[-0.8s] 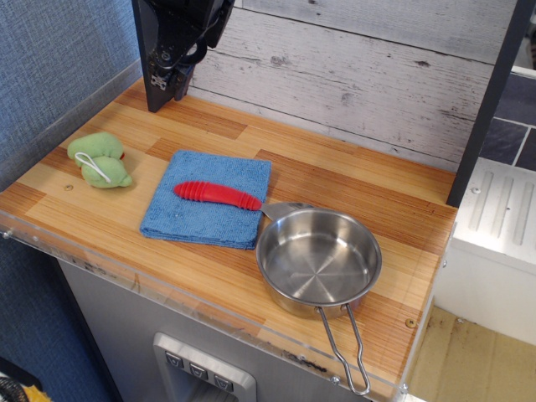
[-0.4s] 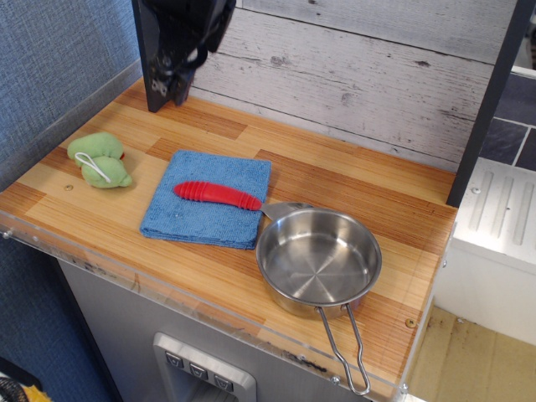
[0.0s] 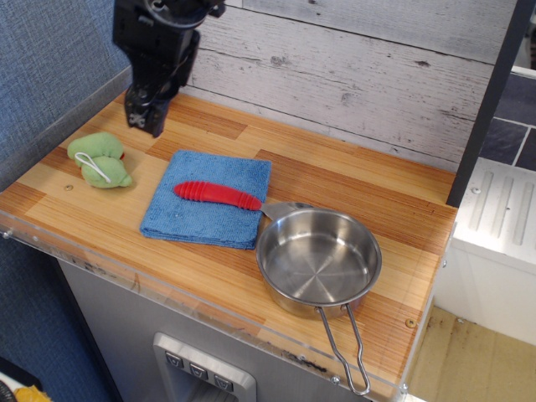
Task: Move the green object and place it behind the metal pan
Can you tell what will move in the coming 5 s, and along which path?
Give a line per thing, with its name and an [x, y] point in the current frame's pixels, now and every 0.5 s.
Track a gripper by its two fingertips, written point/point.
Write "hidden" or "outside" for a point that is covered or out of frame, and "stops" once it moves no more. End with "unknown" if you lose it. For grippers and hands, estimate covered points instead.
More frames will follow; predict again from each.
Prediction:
green plush toy: [100, 160] [98, 158] [96, 157] [92, 150] [88, 152] [131, 115] [232, 84] [323, 98] [337, 143] [340, 156] [341, 152]
black robot gripper: [140, 128]/[157, 134] [116, 157]/[129, 142] [93, 185]/[101, 149] [89, 169]/[95, 145] [85, 171]/[91, 147] [124, 130]/[132, 110] [222, 99]/[233, 80] [312, 115]/[323, 95] [325, 160]/[336, 139] [324, 178]/[338, 148] [322, 178]/[337, 147]

